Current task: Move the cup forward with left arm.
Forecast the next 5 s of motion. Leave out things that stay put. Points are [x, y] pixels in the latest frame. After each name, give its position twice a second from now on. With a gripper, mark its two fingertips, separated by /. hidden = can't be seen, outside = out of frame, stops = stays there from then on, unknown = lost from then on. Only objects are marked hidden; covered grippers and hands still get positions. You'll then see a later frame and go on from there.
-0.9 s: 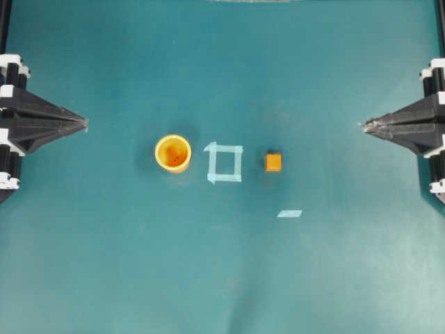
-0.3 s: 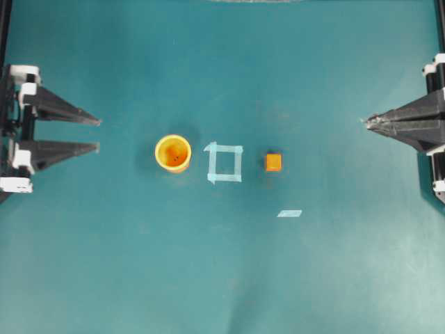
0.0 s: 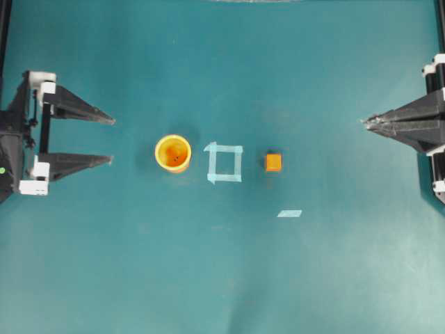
orange plastic cup: [173, 153] [173, 153] [173, 153] [173, 153] [176, 154] [177, 154] [179, 159] [178, 179] [177, 206] [174, 232] [173, 257]
robot's left gripper: [115, 116]/[112, 163] [124, 115]/[124, 166] [130, 124]/[132, 169] [154, 136]/[155, 180] [173, 137]/[175, 181] [184, 135]/[186, 179] [186, 141]/[187, 176] [187, 164]/[185, 199] [187, 190]/[180, 227] [187, 216]/[177, 254] [187, 243]/[175, 281]

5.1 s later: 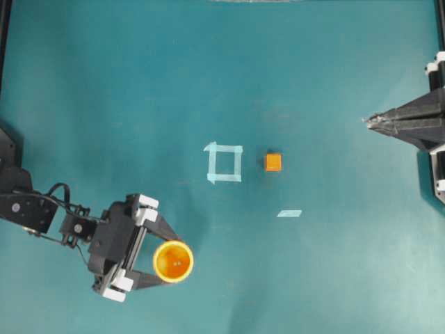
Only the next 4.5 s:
orange plastic cup: [173, 261] [168, 290] [167, 306] [167, 312] [168, 317] stops
robot's left gripper: [188, 246]/[175, 284] [183, 275]/[167, 313] [186, 292]/[168, 329] [184, 297]/outside [187, 304]/outside stops

